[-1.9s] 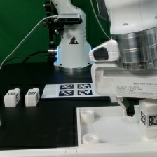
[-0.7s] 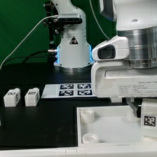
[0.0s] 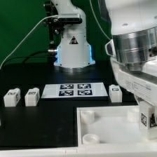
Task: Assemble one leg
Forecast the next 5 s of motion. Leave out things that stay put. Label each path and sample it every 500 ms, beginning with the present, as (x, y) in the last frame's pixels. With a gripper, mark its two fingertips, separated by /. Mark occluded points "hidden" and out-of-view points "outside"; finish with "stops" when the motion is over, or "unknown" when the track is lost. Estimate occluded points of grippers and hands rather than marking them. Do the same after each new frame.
gripper: (149, 116)/outside (149, 114)/outside (135, 117)/outside (135, 119)/outside (141, 118)/outside (144, 118)/outside (151, 118)/(156, 124) (145, 115)/outside (137, 118)/outside (133, 118)/outside (143, 117)/outside

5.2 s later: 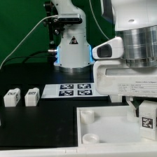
gripper: (143, 117)/outside (148, 116)/(156, 122) (146, 115)/outside (135, 117)/outside (133, 120)/outside (141, 118)/outside (144, 117)/(156, 120) (150, 115)/(155, 121) (140, 113)/outside (134, 116)/outside (133, 120)/outside

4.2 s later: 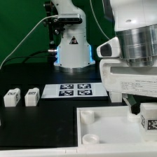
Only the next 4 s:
gripper: (138, 114)/outside (132, 118)/outside (137, 119)/outside (143, 117)/outside (146, 115)/outside (151, 115)/(154, 121) (150, 115)/(150, 122) (150, 105)/(152, 119) (149, 92)/outside

